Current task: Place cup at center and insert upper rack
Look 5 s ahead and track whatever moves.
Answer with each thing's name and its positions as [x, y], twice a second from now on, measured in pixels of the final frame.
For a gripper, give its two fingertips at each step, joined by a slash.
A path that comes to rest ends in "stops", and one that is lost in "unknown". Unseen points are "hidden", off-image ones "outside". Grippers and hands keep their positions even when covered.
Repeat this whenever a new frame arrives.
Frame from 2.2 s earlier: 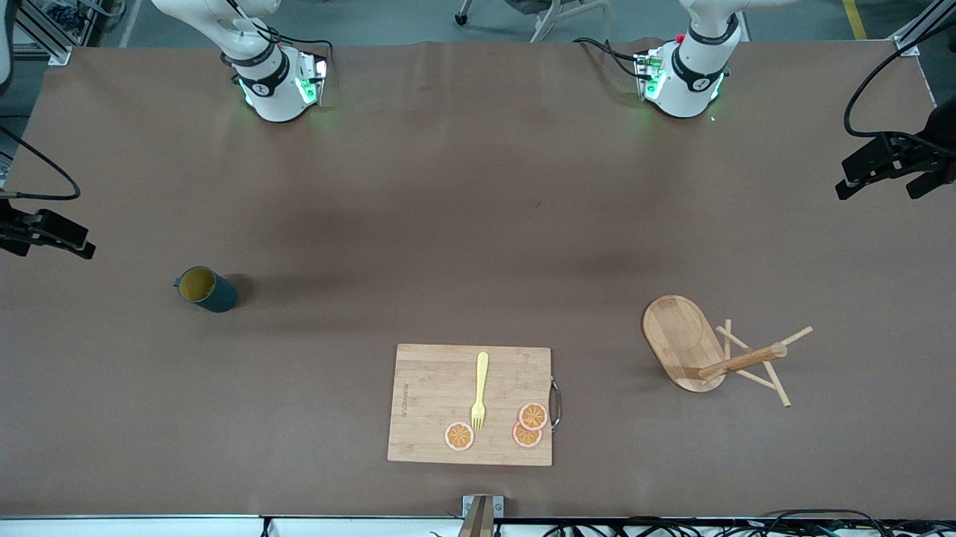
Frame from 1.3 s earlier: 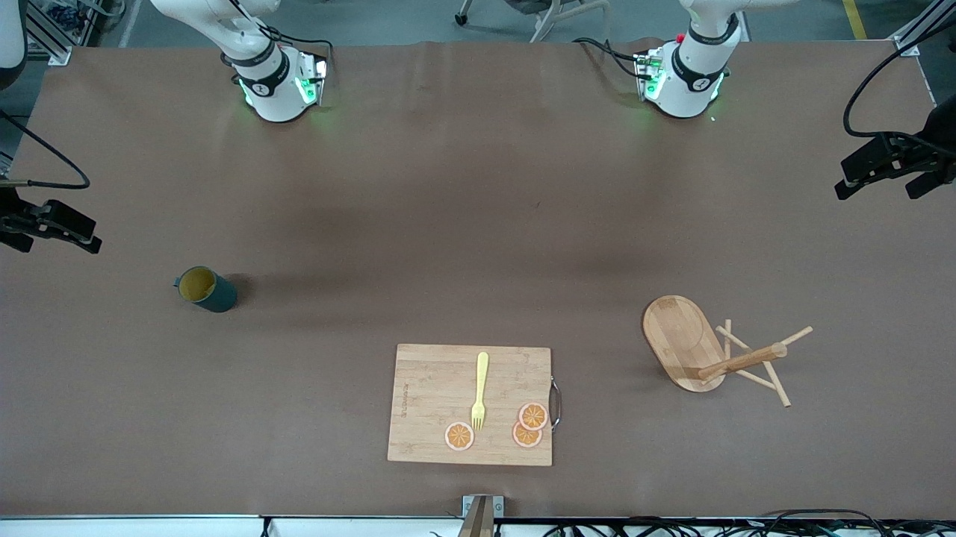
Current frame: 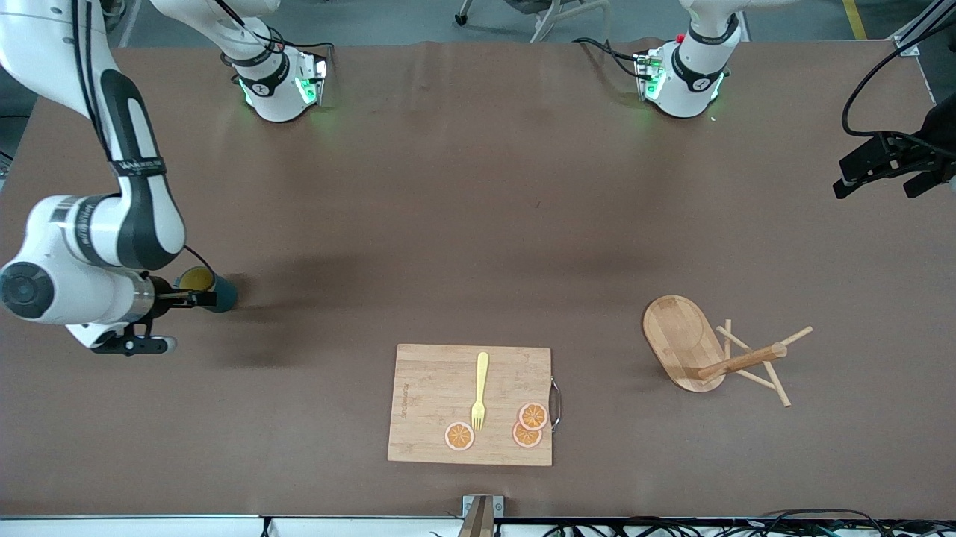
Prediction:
teal mug: [208, 289] [208, 289] [209, 291] [213, 290] [226, 295] [309, 298] hidden hidden [494, 263] stops
robot's left gripper: [838, 193]/[904, 192] [838, 193]/[903, 192] [838, 193]/[903, 192] [838, 193]/[903, 192] [838, 193]/[903, 192] [838, 193]/[903, 192] [838, 193]/[903, 192] [838, 193]/[903, 192] [839, 193]/[904, 192] [832, 196]/[897, 195] [764, 194]/[827, 195]
robot's right gripper: [166, 298]/[210, 299] [187, 292]/[228, 293] [199, 284]/[236, 285] [218, 281]/[225, 281] [230, 287]/[232, 288] [311, 295]/[314, 295] [407, 273]/[409, 273] [465, 257]/[467, 257] [502, 249]/[504, 249] stops

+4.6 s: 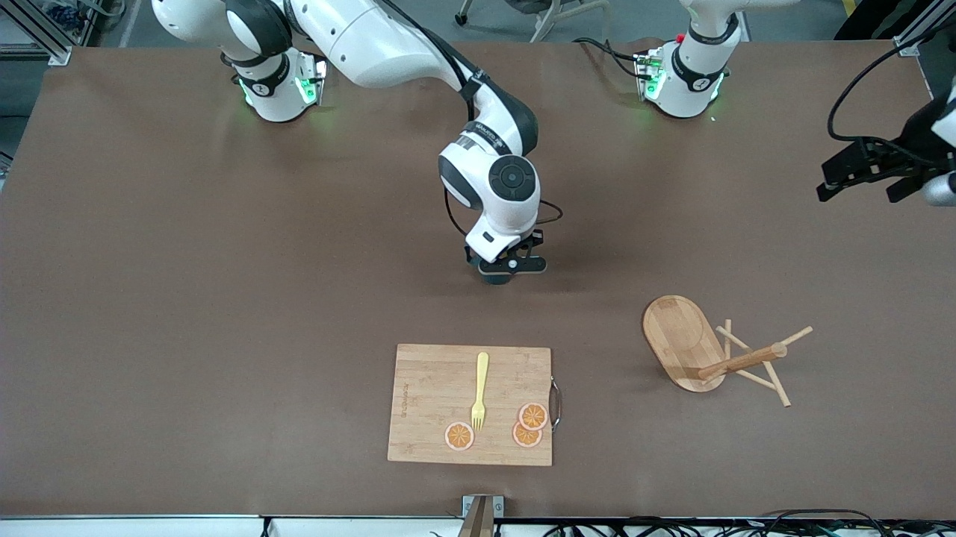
robot's left gripper: [822, 196]/[887, 197] [738, 193]/[801, 194] [646, 202]/[704, 200] [626, 199]/[684, 195] [618, 198]/[675, 196] [576, 211]/[632, 206] [476, 234]/[527, 225] [416, 237]/[463, 226] [403, 235]/[445, 224] [413, 233]/[451, 222] [428, 239]/[464, 227]
robot's right gripper: [509, 250]/[511, 250] [509, 248]/[511, 248] [507, 248]/[513, 247] [495, 250]/[529, 243] [483, 252]/[526, 247] [356, 291]/[408, 299] [211, 298]/[261, 318] [95, 280]/[150, 296] outside/[54, 258] [16, 239]/[79, 243] [31, 219]/[93, 220]

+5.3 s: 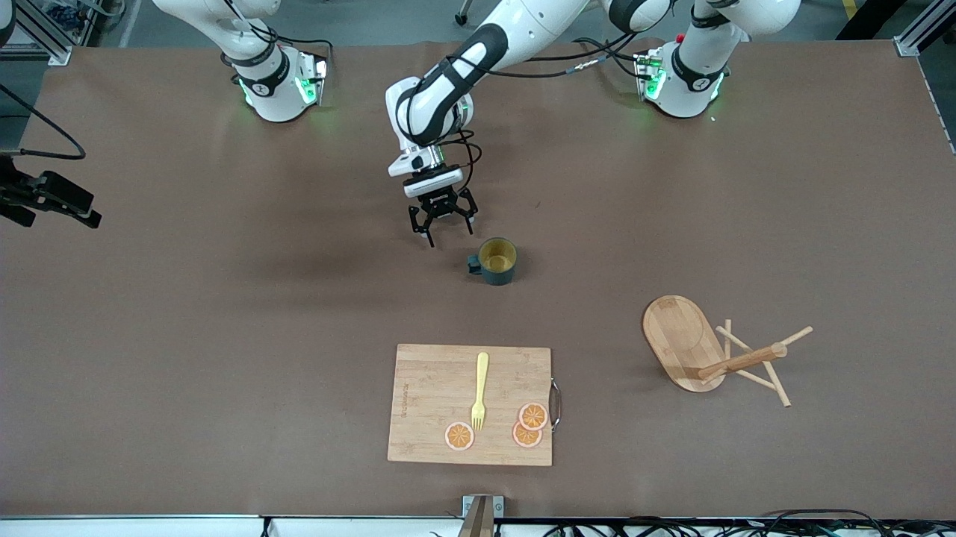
teal mug: [494, 261] [494, 261] [494, 261] [494, 261] [494, 261] [494, 261] [494, 261] [490, 262] [485, 265] [479, 267] [475, 257]
robot's left gripper: [434, 245]/[470, 233] [436, 254]/[472, 244] [443, 260]/[479, 251] [440, 261]/[476, 253] [441, 265]/[477, 258] [439, 267]/[475, 260] [438, 272]/[474, 265] [438, 275]/[471, 270] [445, 278]/[466, 275] [453, 279]/[456, 278] [444, 274]/[446, 274]

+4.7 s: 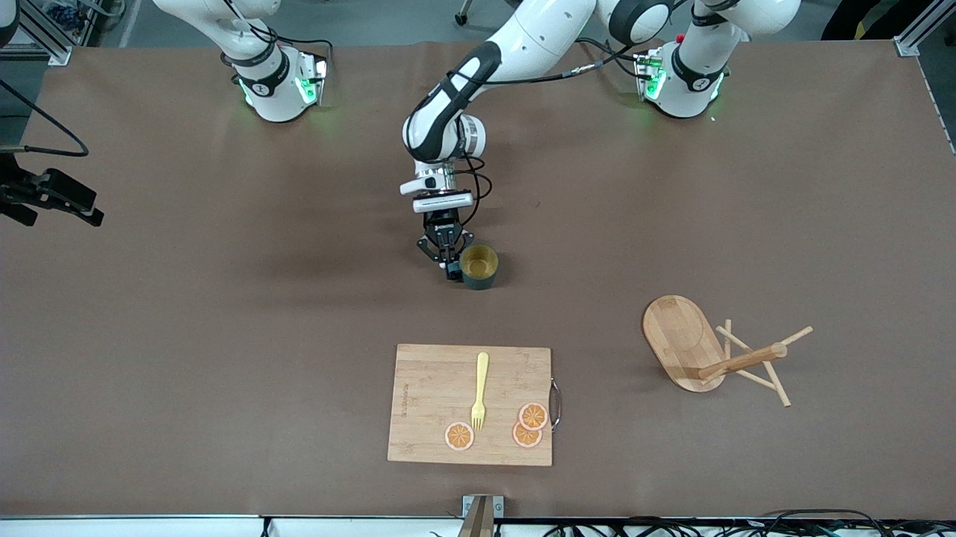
teal mug: [476, 267] [474, 250] [483, 230] [533, 249] [583, 268] [631, 287] [652, 294] [672, 300] [680, 305] [680, 311] [694, 319]
robot's left gripper: [450, 278]/[453, 278] [444, 267]/[446, 266] [445, 249]/[447, 248] [484, 257]/[485, 255] [563, 294]/[563, 291] [629, 327]/[629, 324] [649, 332]/[649, 329] [668, 333]/[668, 331] [679, 339]/[679, 337] [679, 346]/[679, 343] [700, 353]/[700, 351]

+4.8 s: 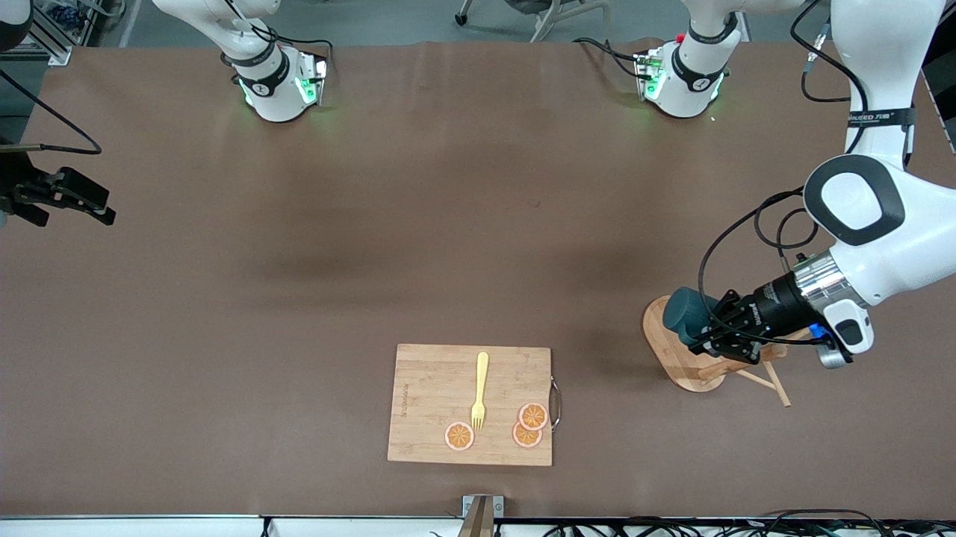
teal mug: [690, 316] [702, 326] [713, 335] stops
robot's left gripper: [691, 351]/[691, 348] [706, 359]/[705, 357] [719, 370]/[718, 367] [721, 376]/[719, 369] [734, 392]/[720, 353] [753, 403]/[738, 357] [782, 397]/[773, 353] [833, 330]/[849, 295] [868, 242]/[916, 225] [836, 226]/[892, 214] [864, 220]/[928, 218]

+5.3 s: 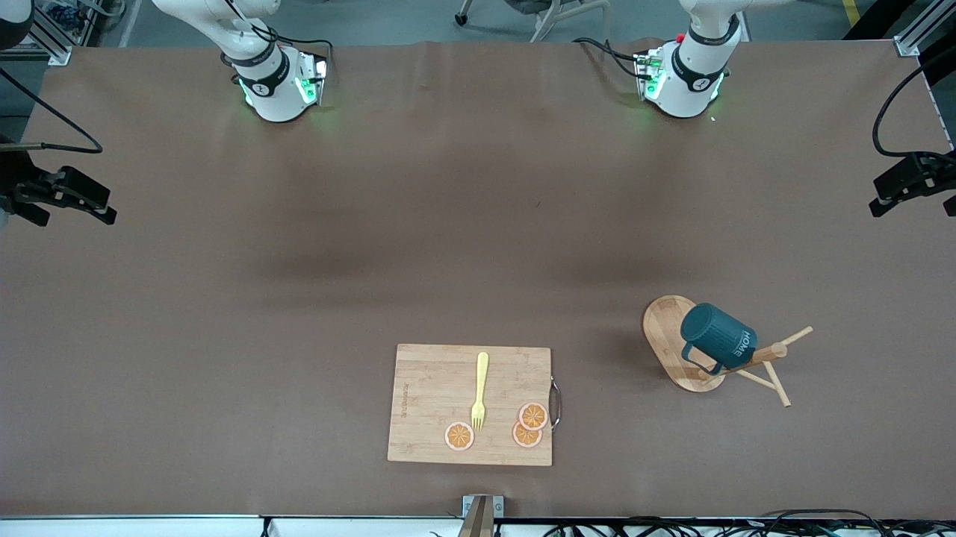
robot's left gripper: [876, 212]/[945, 211] [867, 198]/[935, 202] [853, 198]/[922, 203] [846, 199]/[914, 200] [848, 201]/[915, 201] [849, 202]/[916, 202] [848, 202]/[915, 202] [852, 201]/[920, 201] [854, 201]/[921, 201] [848, 200]/[913, 202] [848, 200]/[913, 202]

